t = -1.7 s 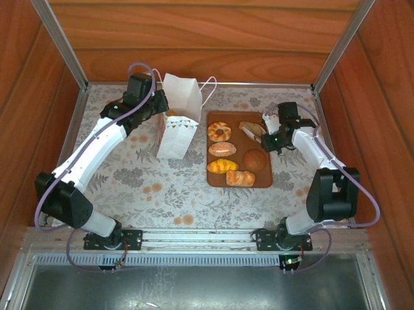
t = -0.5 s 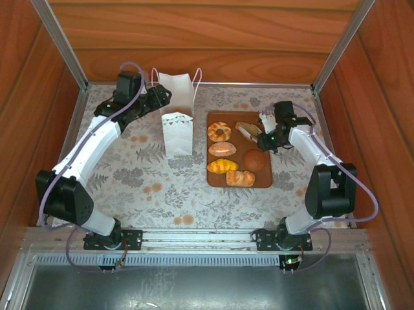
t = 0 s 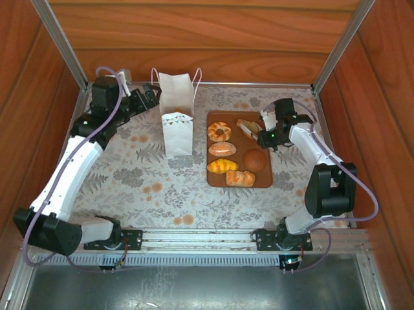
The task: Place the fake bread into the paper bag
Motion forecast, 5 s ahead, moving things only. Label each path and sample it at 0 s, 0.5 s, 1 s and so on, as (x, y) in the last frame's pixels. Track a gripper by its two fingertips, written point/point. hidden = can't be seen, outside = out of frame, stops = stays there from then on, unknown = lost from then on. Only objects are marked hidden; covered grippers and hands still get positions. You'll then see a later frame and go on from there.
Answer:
sliced bread piece: (250, 129) (251, 125) (246, 110) (238, 84) (181, 75) (179, 90) (180, 93) hidden hidden hidden hidden
white-tipped metal tongs: (258, 135) (259, 133) (256, 122) (252, 105) (199, 92) (195, 104) (196, 110) (196, 110) (202, 100) (236, 122) (252, 141)
robot's left gripper: (140, 98)/(160, 90) (126, 118)/(146, 110) (128, 116)/(146, 108) (141, 107)/(156, 96) (151, 106)/(162, 97) (154, 105)/(162, 100) (155, 105)/(161, 100) (155, 105)/(161, 100) (154, 106)/(164, 99) (141, 112)/(154, 103) (131, 122)/(146, 113)
robot's right gripper: (258, 143)/(267, 141) (258, 141)/(268, 140) (258, 139)/(267, 138) (251, 115)/(261, 114) (201, 104)/(210, 101) (195, 114)/(205, 112) (197, 120)/(210, 115) (198, 120)/(212, 114) (200, 112)/(214, 106) (236, 127)/(252, 120) (248, 151)/(263, 148)

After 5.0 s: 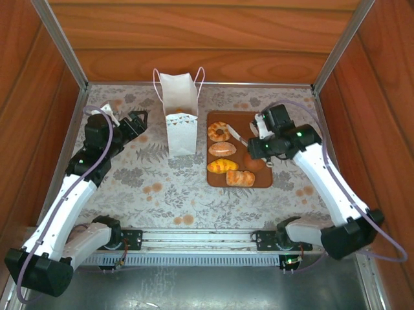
ring-shaped bread: (219, 132) (219, 132) (219, 132) (220, 131) (224, 125) (232, 106) (219, 81) (197, 80) (175, 84) (180, 96) (184, 107)
white-tipped metal tongs: (252, 141) (242, 135) (237, 132) (238, 132) (243, 127) (254, 117) (249, 103) (227, 99) (202, 98) (205, 98) (219, 99)
robot's left gripper: (131, 122)/(146, 113) (127, 124)/(145, 116) (127, 123)/(146, 116) (127, 122)/(147, 115) (127, 119)/(146, 112) (138, 106)/(155, 98) (152, 99)/(164, 90) (159, 99)/(166, 94) (160, 101)/(163, 98) (159, 102)/(163, 99) (158, 103)/(166, 97)
robot's right gripper: (248, 150)/(262, 148) (241, 138)/(254, 135) (238, 137)/(249, 134) (237, 139)/(247, 137) (243, 135)/(249, 133) (254, 126)/(260, 124) (252, 113)/(258, 111) (214, 98)/(220, 95) (203, 105)/(208, 103) (205, 106)/(215, 102) (208, 101)/(218, 96)

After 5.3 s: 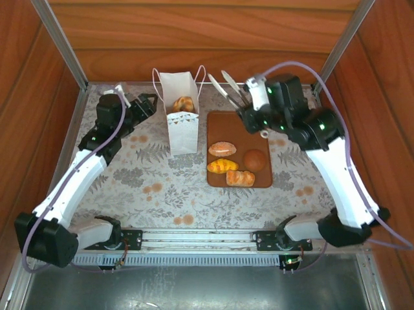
oval sugared bread: (222, 149) (222, 149) (222, 149) (222, 149) (222, 149) (222, 148) (225, 142) (230, 125) (216, 92) (195, 82) (186, 91)
white-tipped metal tongs: (239, 102) (249, 139) (243, 147) (240, 151) (239, 152) (239, 152) (242, 149) (247, 138) (236, 114) (217, 104) (205, 108)
robot's left gripper: (143, 104)/(156, 96) (133, 115)/(151, 105) (137, 117)/(156, 109) (138, 118)/(157, 109) (138, 118)/(157, 109) (139, 116)/(158, 108) (138, 116)/(158, 107) (142, 107)/(158, 99) (158, 106)/(171, 97) (159, 104)/(165, 100) (159, 103)/(162, 101)
robot's right gripper: (238, 111)/(249, 106) (254, 162)/(262, 156) (244, 158)/(252, 149) (243, 157)/(251, 147) (242, 159)/(250, 148) (243, 160)/(251, 149) (246, 158)/(252, 150) (253, 148)/(261, 141) (241, 123)/(250, 117) (204, 104)/(212, 99) (203, 114)/(211, 110)

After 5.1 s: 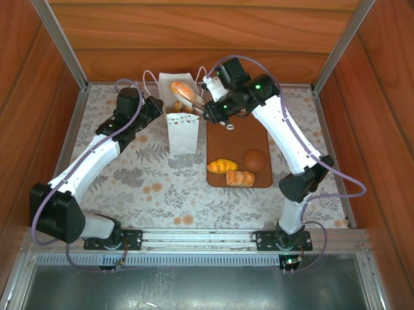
round brown bun: (255, 160) (255, 160) (255, 160) (255, 160) (255, 160) (255, 160) (255, 160) (255, 160) (255, 160) (258, 145) (238, 122)
white-tipped metal tongs: (203, 108) (205, 110) (206, 107) (221, 108) (251, 131) (267, 160) (262, 164) (261, 164) (261, 165) (267, 154) (250, 134)
robot's left gripper: (159, 103)/(161, 101) (160, 102)/(162, 101) (160, 103)/(163, 101) (156, 105)/(164, 100) (139, 114)/(156, 106) (128, 117)/(150, 114) (127, 116)/(150, 114) (128, 116)/(151, 115) (128, 116)/(151, 115) (127, 116)/(149, 113) (131, 107)/(150, 100)
robot's right gripper: (205, 117)/(213, 113) (206, 120)/(217, 114) (207, 119)/(218, 113) (219, 113)/(231, 107) (258, 144)/(272, 142) (265, 174)/(280, 174) (258, 172)/(274, 174) (256, 173)/(272, 174) (256, 173)/(269, 174) (262, 166)/(274, 167) (267, 136)/(279, 136)

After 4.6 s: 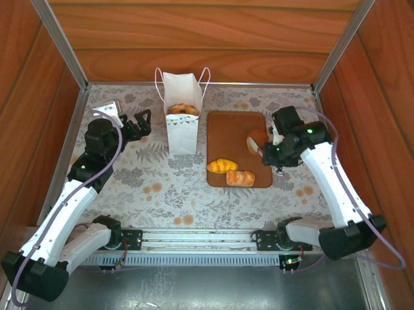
round brown bun: (258, 141) (233, 118) (207, 94) (182, 70) (184, 95) (184, 103) stops
white-tipped metal tongs: (268, 151) (246, 130) (224, 109) (202, 88) (199, 97) (201, 96) (219, 106) (241, 138) (248, 163) (241, 161) (236, 161)
robot's left gripper: (126, 115)/(149, 111) (134, 105)/(153, 97) (147, 86)/(162, 81) (149, 82)/(151, 82) (150, 83)/(152, 83) (150, 83)/(152, 83) (146, 84)/(152, 81) (138, 100)/(151, 93) (134, 125)/(146, 114) (132, 131)/(145, 119) (132, 131)/(145, 120)
robot's right gripper: (264, 161)/(276, 162) (265, 129)/(277, 129) (233, 107)/(244, 103) (203, 98)/(214, 93) (201, 108)/(214, 102) (201, 106)/(215, 99) (216, 107)/(231, 99) (250, 155)/(262, 144) (255, 170)/(261, 156) (246, 166)/(250, 152) (242, 167)/(245, 153)

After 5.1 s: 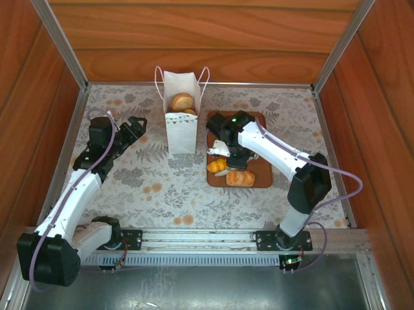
yellow croissant: (223, 166) (221, 163) (212, 131) (202, 99) (188, 84) (181, 90) (186, 98) (188, 101) stops
white-tipped metal tongs: (235, 161) (234, 159) (229, 136) (224, 114) (212, 101) (201, 103) (202, 105) (212, 106) (237, 138) (258, 172) (260, 179)
robot's left gripper: (132, 131)/(145, 120) (132, 132)/(146, 120) (131, 126)/(144, 114) (140, 102)/(152, 91) (158, 98)/(167, 91) (161, 94)/(162, 93) (160, 95)/(160, 94) (158, 97)/(161, 94) (145, 108)/(158, 98) (129, 121)/(147, 111) (126, 122)/(145, 113)
robot's right gripper: (241, 167)/(244, 153) (240, 165)/(242, 154) (242, 155)/(244, 147) (243, 135)/(248, 128) (217, 106)/(224, 99) (206, 110)/(213, 103) (208, 113)/(218, 102) (210, 112)/(220, 101) (243, 140)/(252, 126) (265, 177)/(271, 162) (273, 188)/(278, 173)

